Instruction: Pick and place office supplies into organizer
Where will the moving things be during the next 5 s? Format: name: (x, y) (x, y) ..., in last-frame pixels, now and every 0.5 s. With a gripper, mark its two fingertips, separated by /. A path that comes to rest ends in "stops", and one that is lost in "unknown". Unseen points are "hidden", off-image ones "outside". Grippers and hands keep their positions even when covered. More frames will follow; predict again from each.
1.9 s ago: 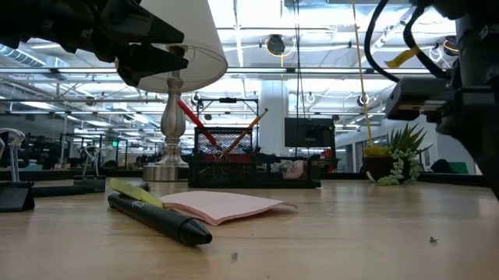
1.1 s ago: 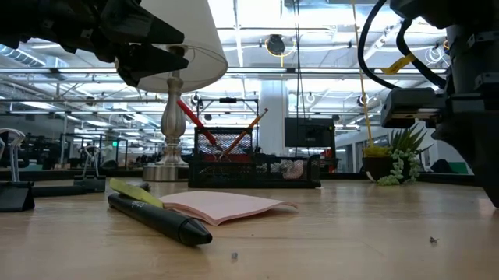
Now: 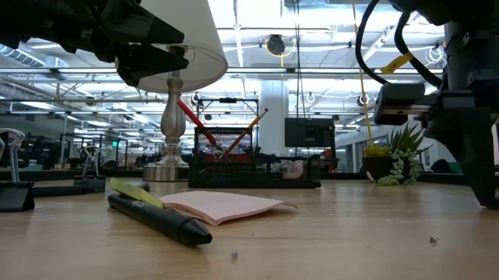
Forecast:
black pen: hidden hidden hidden hidden (492, 201) (465, 201) (446, 187) (357, 138) (268, 88) (239, 76) (218, 98)
robot's right gripper: (484, 205)/outside outside outside outside outside (428, 207)/(432, 208) (368, 173)/(372, 175) (299, 128)/(301, 131) (244, 56)/(246, 58) (238, 52)/(240, 54) (217, 74)/(219, 76)

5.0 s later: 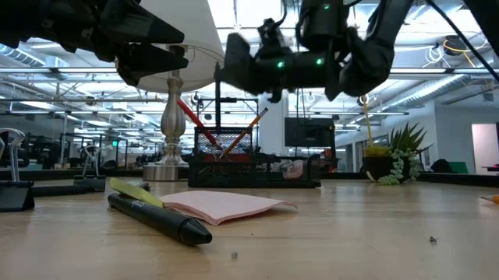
black pen: (218, 98) (219, 111) (235, 137) (238, 142) stops
robot's right gripper: (217, 74)/(219, 76) (215, 86)/(218, 87) (209, 81)/(221, 85) (192, 1)/(199, 25) (294, 26)/(303, 47) (420, 64)/(427, 85) outside outside outside outside outside

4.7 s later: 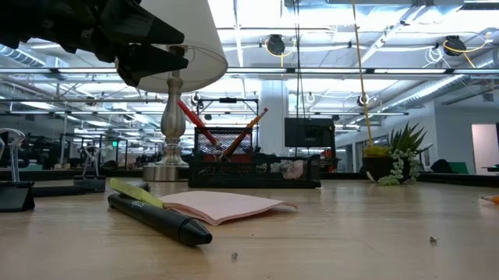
orange pencil: (493, 199) (483, 201) (474, 203) (455, 204) (436, 204) (425, 205) (420, 205) (409, 204) (397, 202) (378, 196) (365, 199)
robot's right gripper: outside outside outside outside outside outside outside outside (455, 222)/(455, 221) (427, 192)/(427, 192) (419, 190)/(419, 190)

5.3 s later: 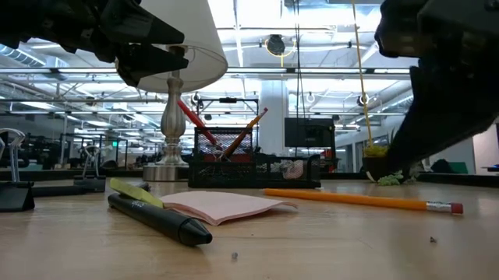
orange pencil: (361, 200) (359, 201) (343, 198) (342, 198) (342, 198) (342, 198) (329, 187) (310, 161) (285, 119) (279, 118) (256, 102)
robot's left gripper: (189, 62)/(185, 38) (189, 62)/(185, 38) (189, 62)/(185, 38) (189, 63)/(185, 38) (189, 62)/(185, 38) (189, 62)/(185, 38) (189, 62)/(185, 38) (189, 62)/(185, 38) (189, 62)/(185, 38) (189, 61)/(188, 28) (178, 58)/(171, 10)
robot's right gripper: (388, 170)/(388, 170) (405, 203)/(405, 203) (399, 206)/(399, 206) (399, 172)/(397, 165) (391, 210)/(394, 203) (395, 229)/(396, 225) (394, 207)/(395, 206) (375, 162)/(374, 161) (350, 110)/(349, 111) (344, 97)/(342, 97) (333, 114)/(331, 114)

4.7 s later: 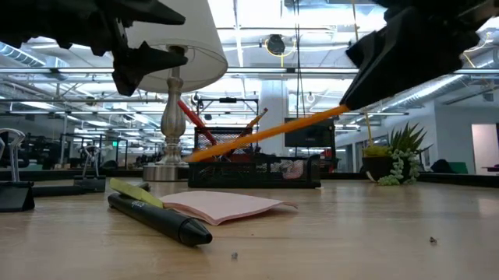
orange pencil: (282, 128) (238, 85) (198, 48) (182, 37) (173, 42) (165, 66) (175, 82) (184, 98) (168, 79) (163, 69) (161, 63)
robot's left gripper: (188, 59)/(185, 21) (167, 82)/(165, 35) (157, 78)/(157, 26) (154, 77)/(153, 24) (147, 84)/(148, 34) (148, 66)/(148, 56) (148, 70)/(148, 52) (148, 76)/(147, 28) (150, 108)/(152, 69) (147, 101)/(147, 60) (147, 90)/(147, 73)
robot's right gripper: (344, 109)/(343, 109) (307, 85)/(305, 85) (265, 42)/(263, 42) (241, 38)/(239, 38) (236, 39)/(235, 39) (230, 60)/(229, 60) (222, 47)/(221, 47) (232, 65)/(231, 65) (226, 45)/(225, 45) (218, 41)/(217, 41) (217, 38)/(217, 38)

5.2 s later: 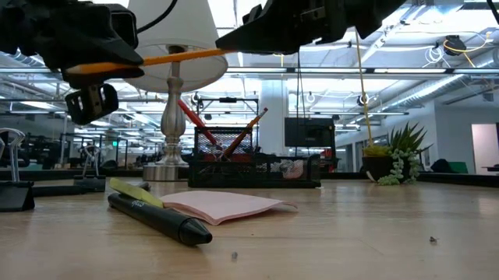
orange pencil: (160, 60) (172, 54) (184, 44) (189, 22) (189, 19) (189, 19) (189, 19) (191, 39) (196, 48) (210, 49) (227, 80)
robot's left gripper: (144, 78)/(143, 73) (146, 86)/(146, 83) (175, 48)/(175, 45) (183, 32)/(182, 29) (183, 31)/(183, 28) (183, 32)/(183, 29) (183, 32)/(183, 29) (176, 86)/(176, 63) (162, 90)/(159, 63) (140, 85)/(135, 59) (134, 61)/(130, 35)
robot's right gripper: (218, 40)/(217, 40) (226, 7)/(221, 15) (275, 15)/(272, 26) (263, 16)/(259, 33) (221, 1)/(220, 17) outside/(222, 6) outside (222, 8)/(221, 9) (229, 24)/(229, 26) (239, 25)/(239, 26) (247, 60)/(248, 60)

